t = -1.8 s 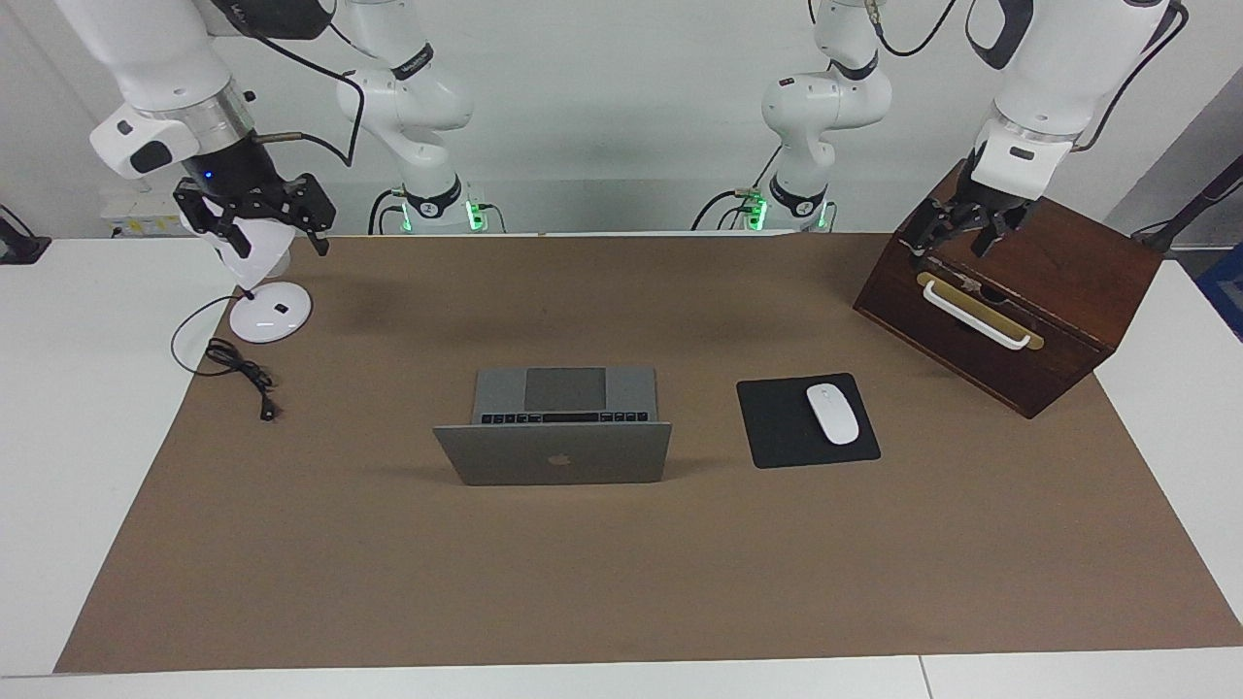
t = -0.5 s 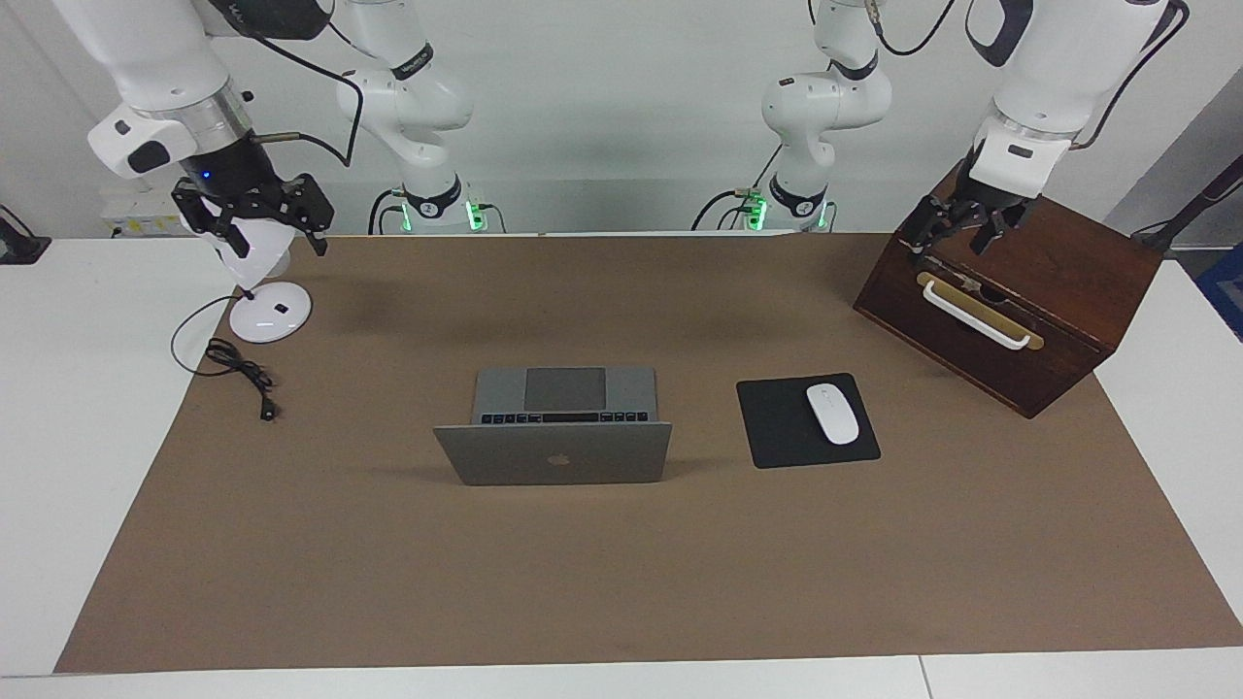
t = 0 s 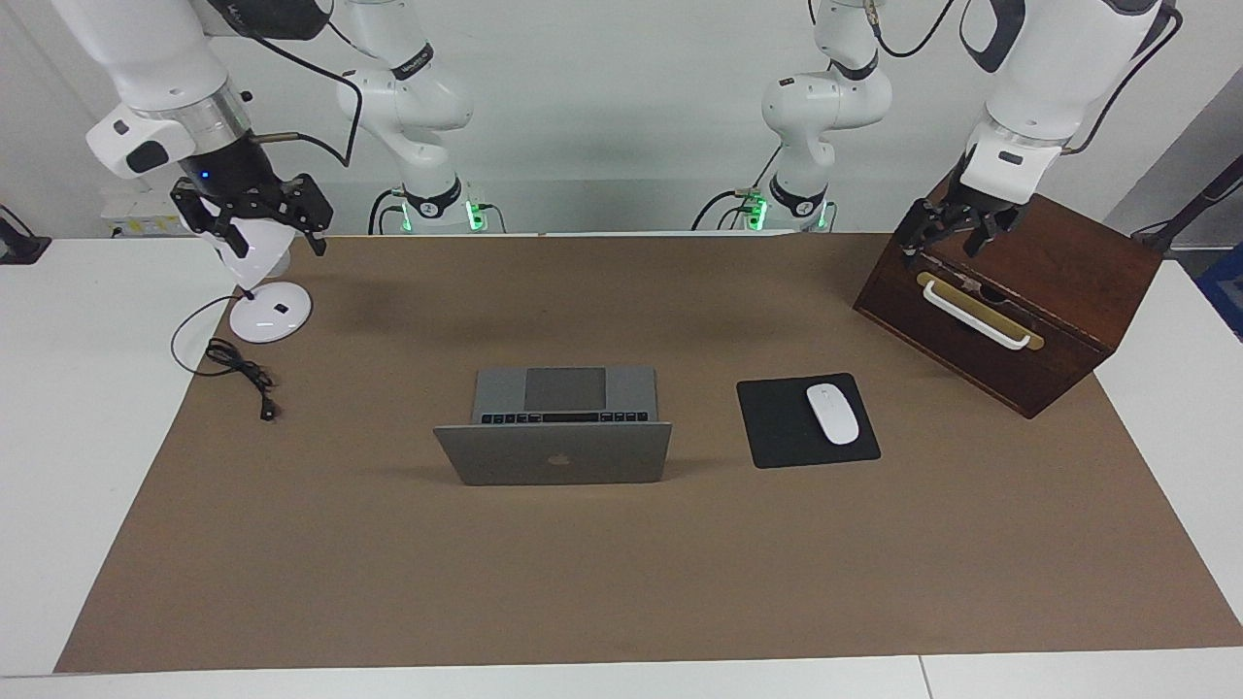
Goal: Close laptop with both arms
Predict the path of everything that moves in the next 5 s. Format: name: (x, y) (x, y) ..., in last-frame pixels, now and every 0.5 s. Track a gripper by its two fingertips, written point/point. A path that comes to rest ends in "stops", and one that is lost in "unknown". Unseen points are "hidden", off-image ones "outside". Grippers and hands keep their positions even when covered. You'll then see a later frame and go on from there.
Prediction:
robot's left gripper: (911, 263)/(969, 251) (909, 265)/(952, 254) (884, 272)/(900, 266) (839, 294)/(842, 291) (812, 301)/(812, 301) (795, 312)/(794, 312) (772, 327)/(771, 326) (740, 341)/(740, 341) (706, 351)/(706, 351) (699, 366)/(699, 365) (681, 378)/(680, 378)
robot's right gripper: (247, 253)/(319, 252) (244, 254)/(316, 253) (235, 262)/(309, 261) (226, 313)/(302, 312) (234, 376)/(290, 375) (270, 427)/(272, 427) (341, 460)/(341, 460) (420, 461)/(420, 461) (471, 456)/(472, 456) (516, 460)/(516, 460) (520, 458)/(520, 458)

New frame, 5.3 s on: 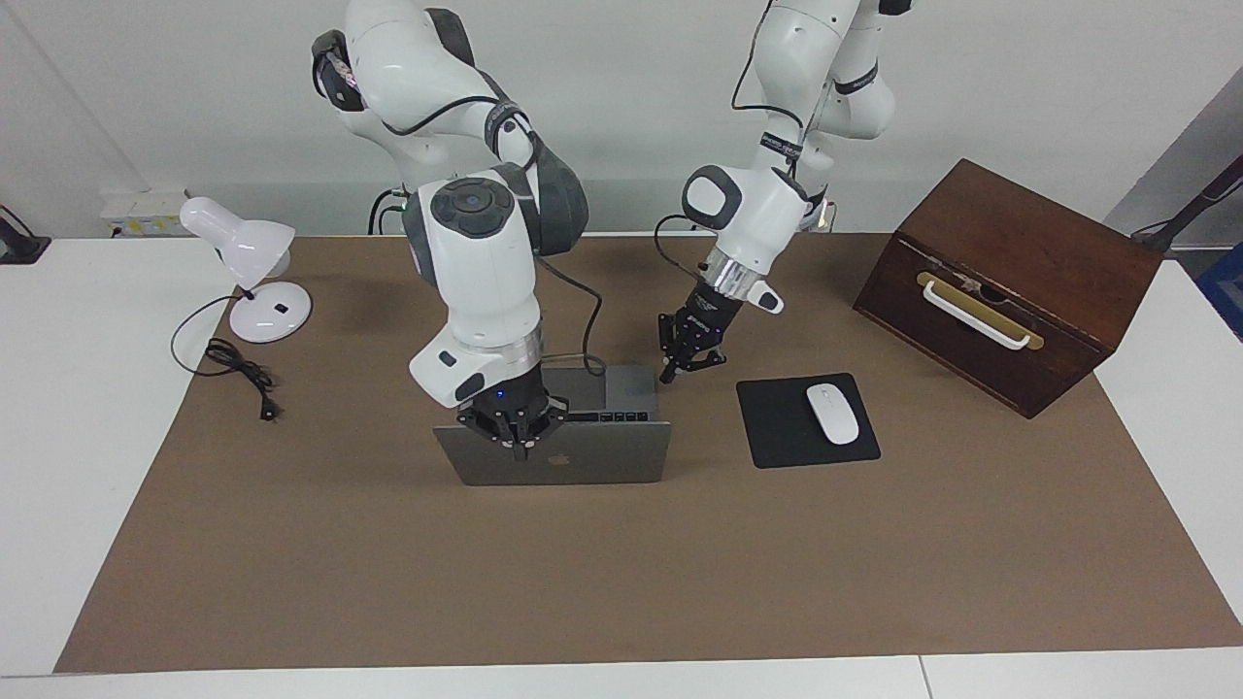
robot's right gripper: (520, 456)/(521, 456) (530, 451)/(531, 451) (532, 448)/(533, 448) (540, 443)/(541, 443) (548, 436)/(548, 436) (556, 420)/(557, 420) (554, 400)/(554, 400) (547, 386)/(547, 386) (542, 378)/(542, 378) stops

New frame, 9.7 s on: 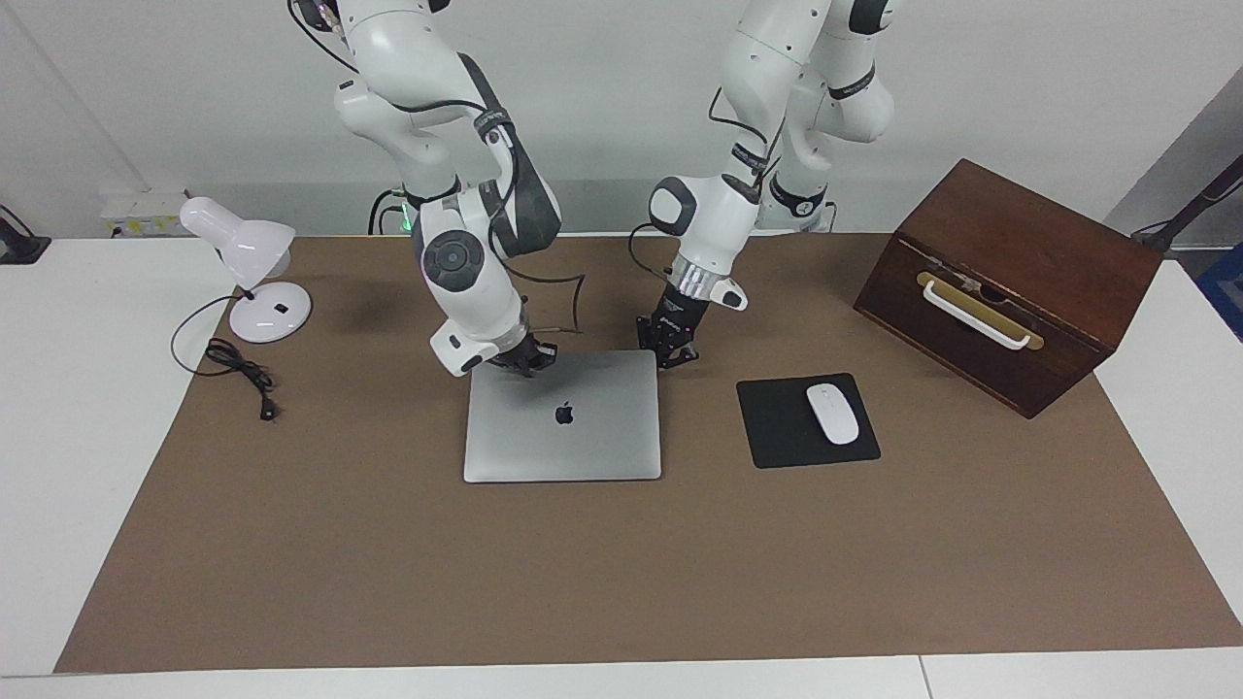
robot's left gripper: (647, 381)/(647, 381) (647, 381)/(647, 381) (649, 380)/(649, 379) (660, 378)/(660, 378) (685, 382)/(685, 382) (754, 404)/(754, 404) (839, 428)/(839, 428) (915, 448)/(915, 448) (981, 464)/(981, 464) (979, 429)/(979, 429) (959, 356)/(970, 349)
robot's right gripper: (528, 373)/(529, 373) (528, 370)/(528, 370) (522, 366)/(522, 366) (506, 361)/(506, 361) (478, 353)/(478, 353) (421, 338)/(422, 338) (342, 318)/(343, 318) (266, 305)/(294, 303) (230, 255)/(301, 252) (224, 244)/(299, 243) (226, 239)/(300, 239)

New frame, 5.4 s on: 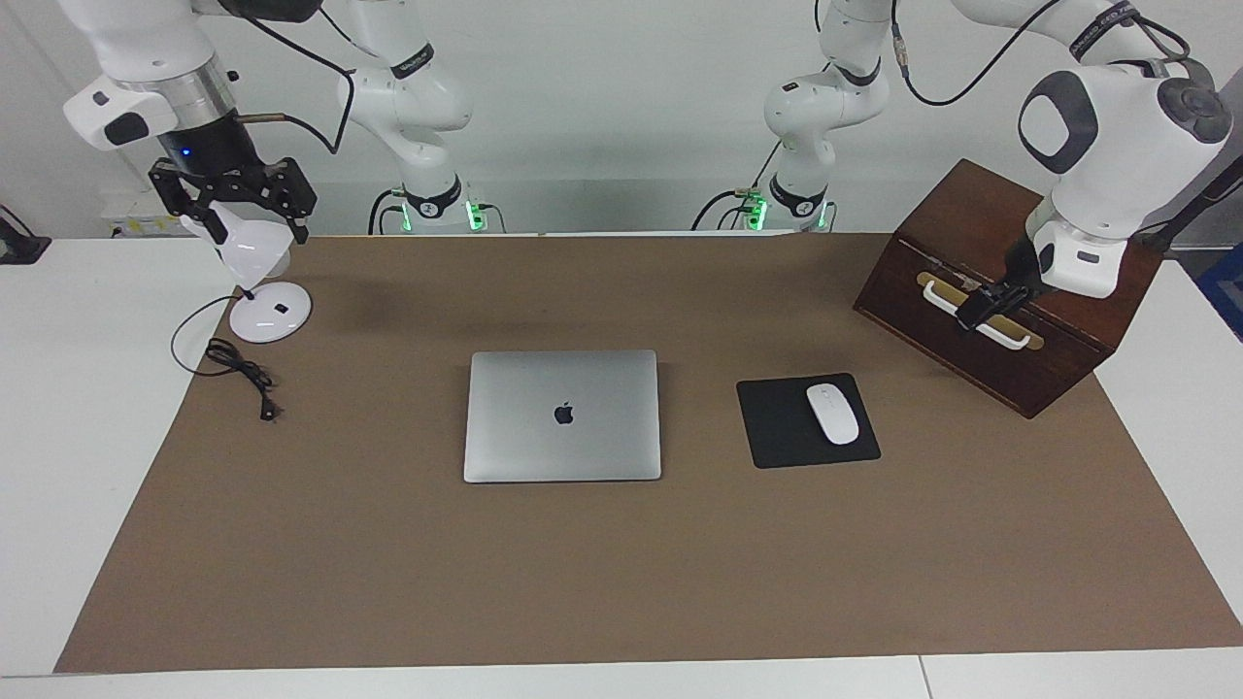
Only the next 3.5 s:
robot's left gripper: (962, 331)/(1001, 312) (906, 294)/(961, 283) (914, 280)/(970, 271) (909, 287)/(964, 280) (919, 266)/(976, 258) (924, 268)/(981, 260) stops

